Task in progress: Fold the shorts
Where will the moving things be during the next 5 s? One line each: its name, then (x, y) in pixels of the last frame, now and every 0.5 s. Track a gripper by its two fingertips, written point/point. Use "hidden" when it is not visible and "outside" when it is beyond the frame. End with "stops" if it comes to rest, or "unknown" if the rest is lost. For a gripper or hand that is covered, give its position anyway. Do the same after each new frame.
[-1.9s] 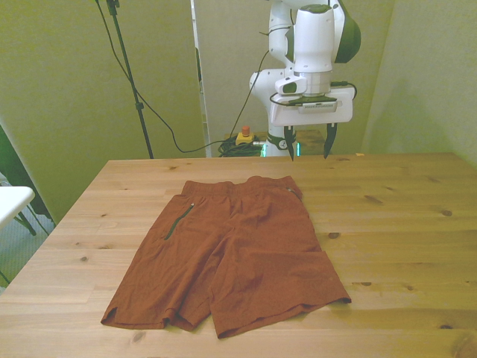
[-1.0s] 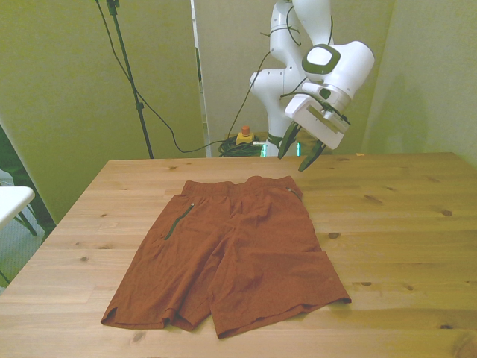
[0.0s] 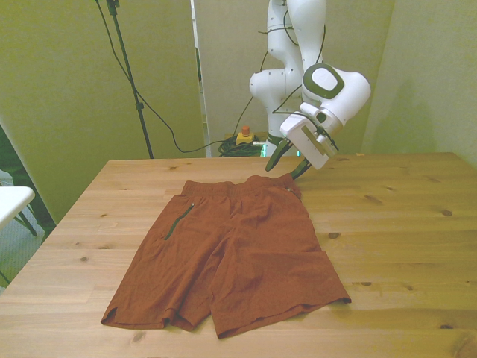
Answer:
rust-brown shorts: (226, 261) (226, 261) (226, 261) (226, 260) (226, 256) (222, 253) (214, 254) (208, 257) stops
gripper: (270, 169)/(284, 182) (274, 173)/(287, 184) (285, 180)/(291, 186) (287, 183)/(288, 183) (272, 153)/(272, 153) (242, 143)/(242, 143) (213, 148)/(213, 148) (190, 174)/(190, 174) (186, 183)/(190, 184) (172, 175)/(186, 181) (210, 172)/(241, 183)

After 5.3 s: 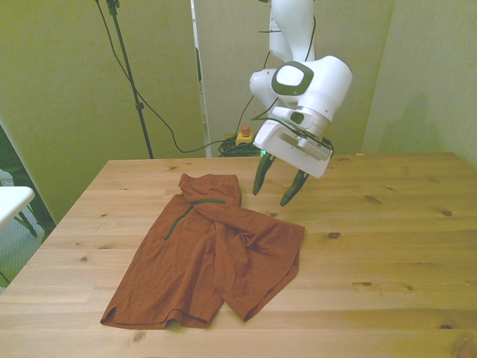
rust-brown shorts: (206, 257) (206, 257) (206, 257) (206, 257) (206, 257) (206, 257) (206, 257) (205, 258) (200, 259) (187, 262) (178, 264)
gripper: (257, 193)/(282, 203) (281, 203)/(299, 211) (272, 220)/(291, 226) (281, 229)/(300, 235) (283, 230)/(301, 236) (285, 233)/(300, 238) (288, 239)/(295, 240) (289, 241)/(289, 241) (267, 229)/(267, 229) (210, 233)/(210, 233) (152, 235)/(152, 235)

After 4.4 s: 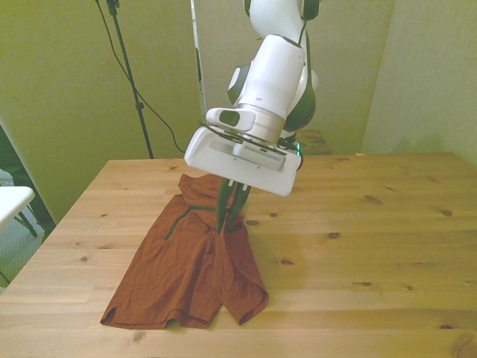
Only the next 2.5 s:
rust-brown shorts: (189, 262) (180, 264) (171, 266) (163, 268) stops
gripper: (220, 230)/(220, 230) (164, 235)/(164, 235) (110, 245)/(110, 245) (79, 253)/(79, 253) (74, 255)/(86, 260) (197, 219)/(227, 220)

